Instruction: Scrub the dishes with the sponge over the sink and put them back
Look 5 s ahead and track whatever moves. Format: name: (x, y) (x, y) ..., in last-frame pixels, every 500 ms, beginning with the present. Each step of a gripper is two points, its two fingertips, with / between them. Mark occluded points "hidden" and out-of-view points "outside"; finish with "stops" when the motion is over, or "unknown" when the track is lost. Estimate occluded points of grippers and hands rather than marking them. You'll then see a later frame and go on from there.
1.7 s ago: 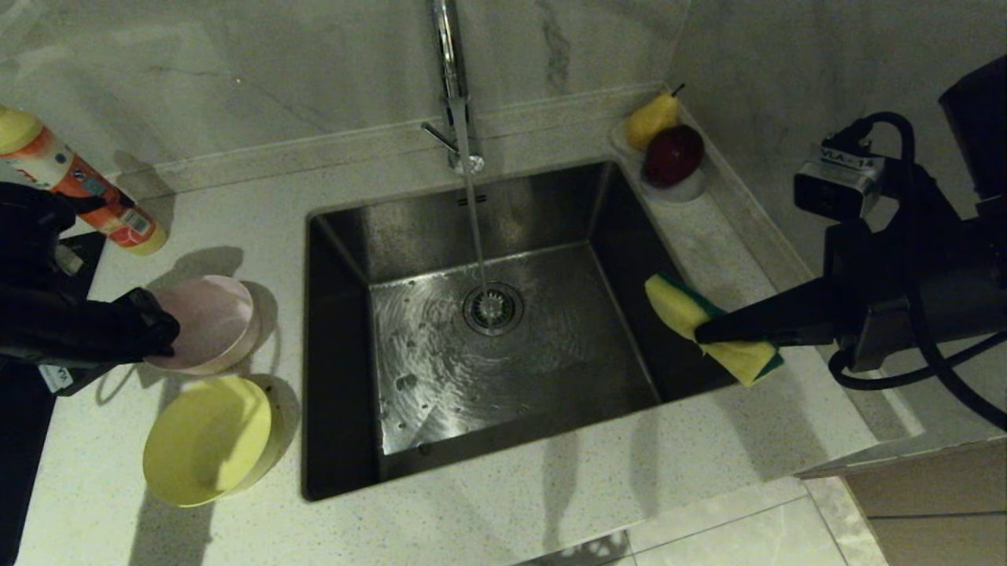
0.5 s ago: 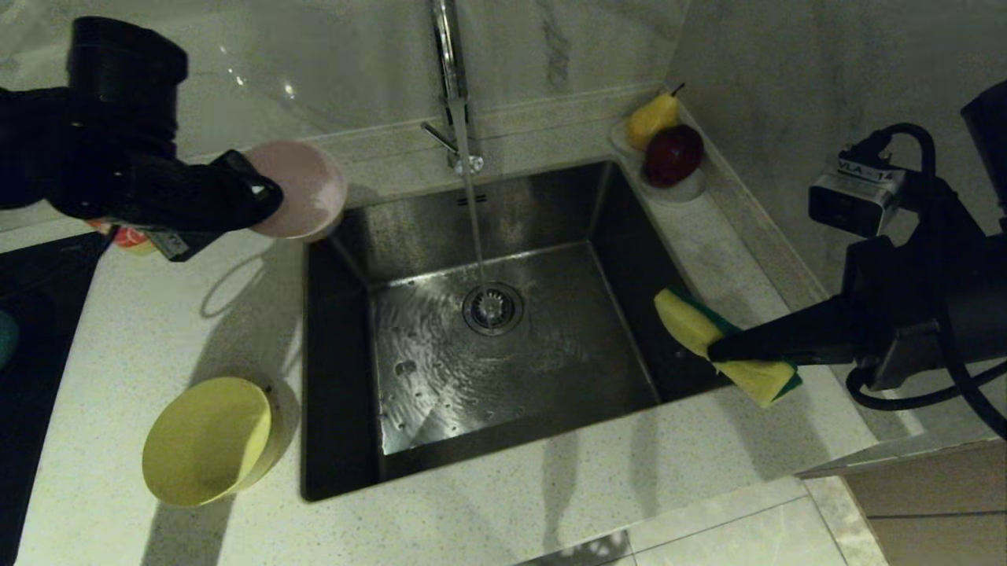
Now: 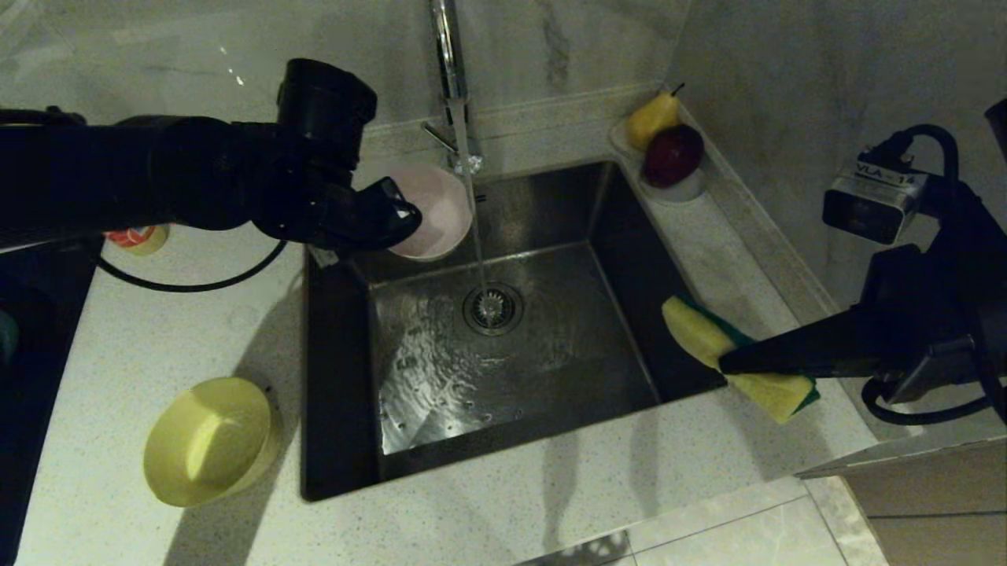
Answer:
pink bowl: (425, 212) (462, 228) (456, 230) (448, 230) (432, 216) (371, 109) (352, 50) (351, 27) (319, 36) (320, 103) (364, 241)
yellow and green sponge: (740, 358) (742, 360) (742, 364) (742, 368) (742, 371) (745, 370) (748, 370) (747, 376) (752, 394) (756, 399) (714, 398)
robot's left gripper: (381, 234)/(382, 233) (422, 249)/(423, 248) (422, 258)/(423, 258) (422, 267)/(423, 267) (387, 239)/(388, 239) (320, 134)/(322, 134) (288, 64)/(290, 64) outside outside (285, 87)/(287, 87) (333, 299)/(335, 299)
robot's right gripper: (728, 369)/(728, 370) (731, 368)/(732, 369) (731, 372)/(731, 373) (733, 378)/(733, 379) (728, 382)/(729, 383) (731, 382)/(732, 383) (737, 381)/(737, 382) (735, 386)/(735, 386) (738, 404)/(739, 405) (740, 413)/(740, 414) (723, 427)/(723, 428)

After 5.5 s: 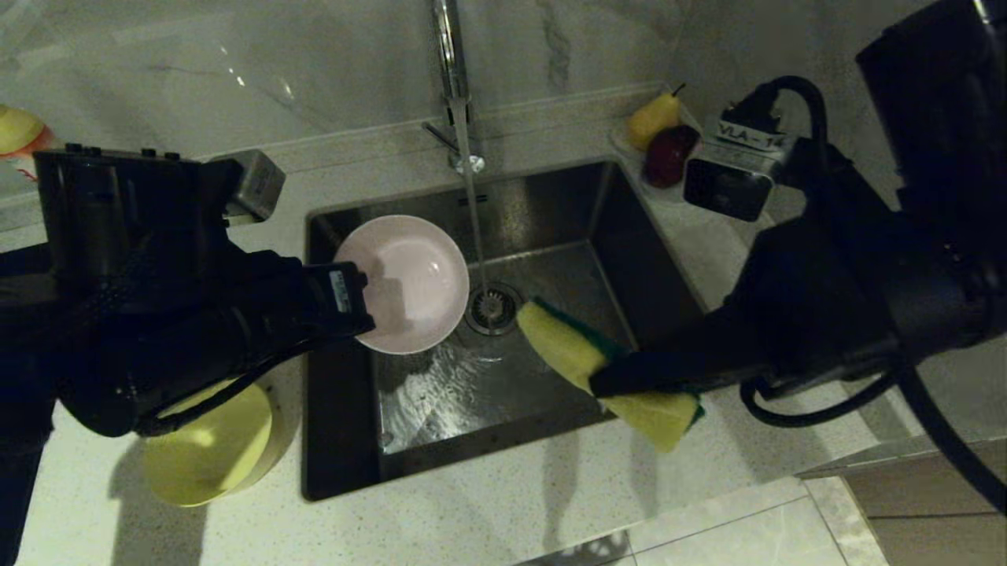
pink bowl: (400, 285) (448, 294) (463, 302) (474, 315) (487, 327) (489, 327) (480, 326) (477, 330) stops
yellow and green sponge: (609, 373) (523, 365) (501, 370) (504, 342) (506, 323) (509, 337) (518, 344) (523, 323) (506, 356) (498, 365) (501, 345)
robot's left gripper: (356, 281)/(358, 281) (400, 285)/(402, 285) (412, 277)/(414, 277) (420, 285)/(421, 285) (436, 301)/(438, 302) (437, 297)/(439, 298) (427, 297)/(428, 298) (427, 303)/(429, 303) (424, 304)/(425, 304) (420, 291)/(422, 291) (414, 295)/(416, 296)
robot's right gripper: (598, 393)/(598, 393) (509, 383)/(511, 384) (494, 384)/(495, 384) (510, 340)/(511, 341) (501, 330)/(502, 331) (505, 348)/(506, 349) (512, 356)/(513, 357) (515, 332)/(517, 333) (484, 367)/(486, 368) (501, 403)/(502, 403) (512, 373)/(514, 374)

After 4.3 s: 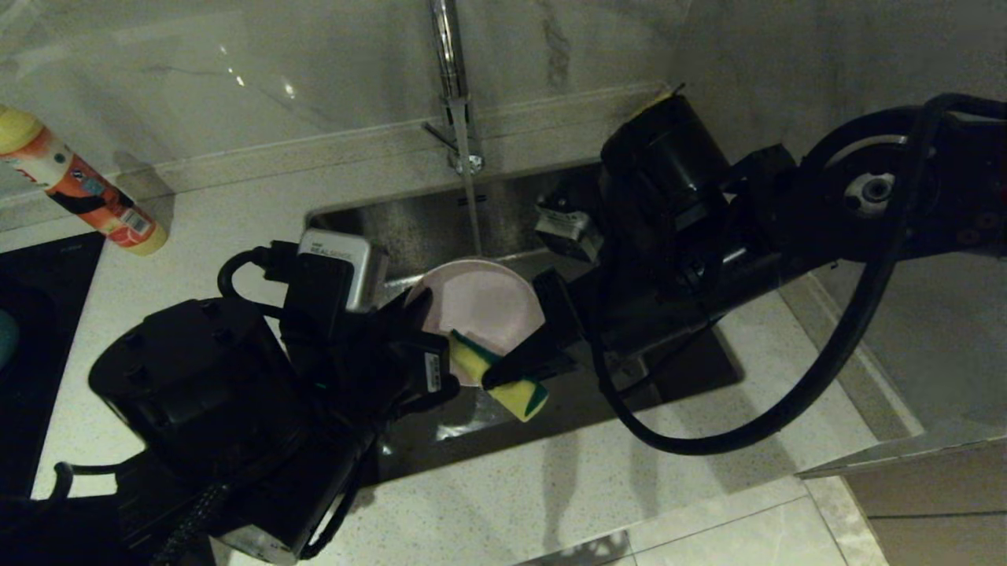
pink bowl: (475, 322) (472, 326) (468, 331) (458, 331) (436, 323) (413, 315) (384, 320) (395, 314) (426, 295) (444, 279) (458, 282)
yellow and green sponge: (497, 374) (500, 354) (502, 334) (508, 319) (523, 314) (538, 310) (631, 273) (714, 294) (741, 340) (732, 349) (724, 364)
robot's left gripper: (422, 294)/(424, 294) (418, 292)/(419, 293) (415, 302)/(417, 302) (415, 304)/(417, 304) (412, 300)/(414, 300) (376, 292)/(377, 292) (322, 320)/(324, 320) (345, 317)/(347, 316) (396, 312)/(397, 311) (411, 299)/(412, 298) (424, 302)/(425, 301)
robot's right gripper: (487, 388)/(489, 388) (507, 394)/(508, 394) (513, 345)/(514, 346) (488, 342)/(490, 342) (487, 373)/(489, 373) (508, 357)/(510, 357) (627, 259)/(628, 260) (710, 308)/(711, 309) (715, 354)/(715, 355) (716, 359)/(717, 360) (713, 381)/(714, 382)

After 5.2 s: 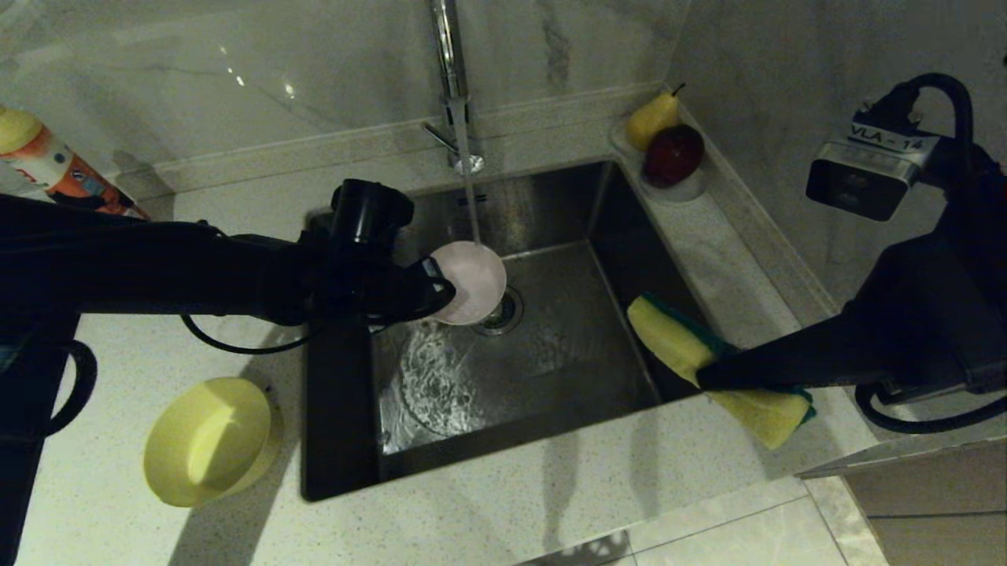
pink bowl: (464, 283) (466, 285) (468, 287) (442, 255) (398, 199) (354, 144) (325, 98) (301, 57) (271, 58) (290, 163) (219, 214)
yellow and green sponge: (721, 369) (723, 371) (726, 372) (731, 375) (738, 380) (745, 385) (747, 389) (745, 391) (742, 389) (758, 392) (801, 393)
robot's left gripper: (430, 300)/(431, 299) (439, 299)/(440, 298) (436, 306)/(437, 306) (411, 285)/(412, 284) (359, 236)/(361, 236) (298, 147)/(299, 147) (285, 101)/(286, 100) (249, 46)/(250, 46) (193, 9)/(195, 9) (263, 182)/(264, 182) (176, 236)/(178, 235)
robot's right gripper: (706, 384)/(707, 385) (704, 385)/(705, 386) (711, 385)/(712, 386) (720, 385)/(720, 386) (726, 397)/(727, 397) (731, 401)/(731, 401) (733, 405)/(733, 405) (730, 404)/(731, 405) (725, 402)/(725, 403) (739, 401)/(739, 402) (785, 405)/(785, 406)

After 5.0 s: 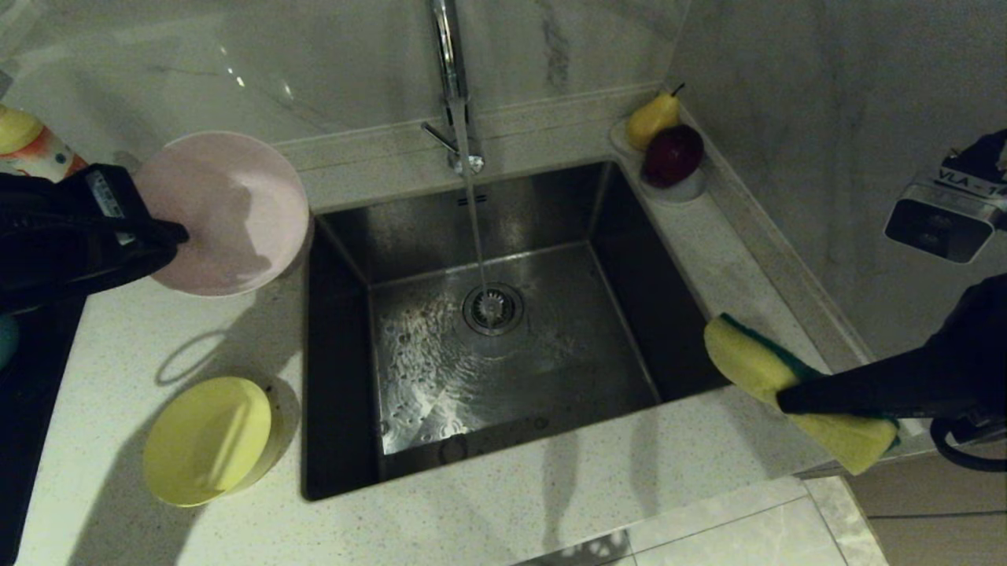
pink bowl: (219, 214) (145, 210) (106, 243) (102, 271) (109, 285) (117, 299) stops
robot's left gripper: (176, 236)/(178, 235) (81, 234)/(82, 232) (50, 286)/(51, 285) (69, 329)/(70, 327) (87, 343)/(92, 339) (44, 340)/(89, 294) outside/(5, 242) (22, 369)/(24, 368) (38, 445)/(63, 433) (41, 497)/(128, 457) (60, 522)/(164, 473)

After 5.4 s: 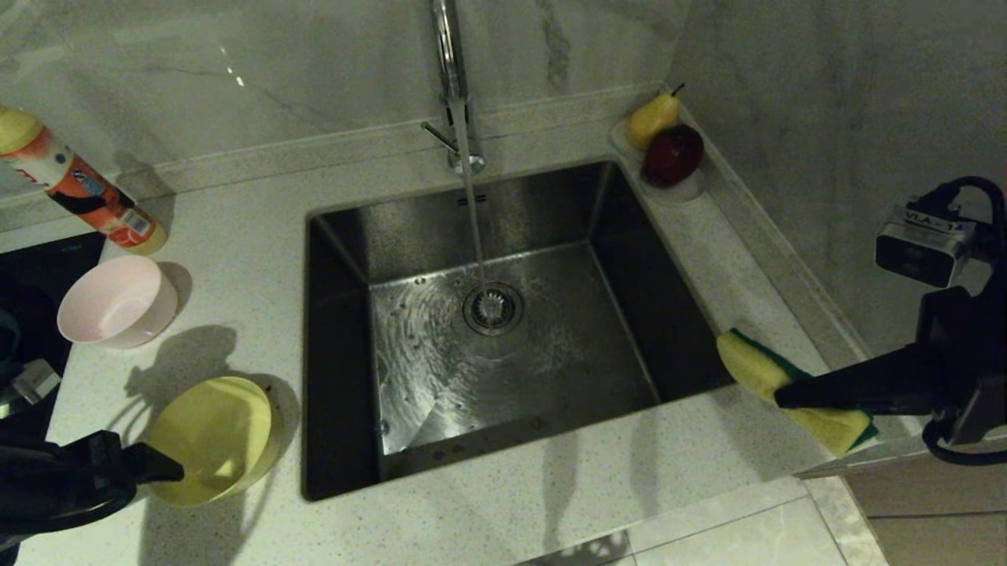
yellow bowl: (212, 440) (212, 440) (212, 440) (191, 465) (175, 422) (182, 322) (292, 281) (410, 264) (454, 267) (469, 267) (478, 267)
yellow and green sponge: (796, 392) (801, 386) (812, 391) (820, 392) (825, 394) (834, 407) (836, 429) (840, 448) (854, 450) stops
robot's left gripper: (70, 522)/(178, 472) (80, 532)/(189, 480) (86, 533)/(194, 480) (123, 510)/(171, 485) (134, 456)/(135, 455) (130, 362)/(131, 361) (282, 303)/(283, 303) (373, 294)/(374, 293) (417, 298)/(417, 297) (433, 297)/(434, 296) (444, 290)/(445, 290)
robot's right gripper: (783, 402)/(784, 403) (787, 398)/(787, 399) (800, 405)/(800, 406) (805, 404)/(806, 405) (810, 407)/(810, 408) (819, 420)/(820, 421) (822, 444)/(822, 444) (825, 465)/(825, 465) (840, 462)/(840, 462) stops

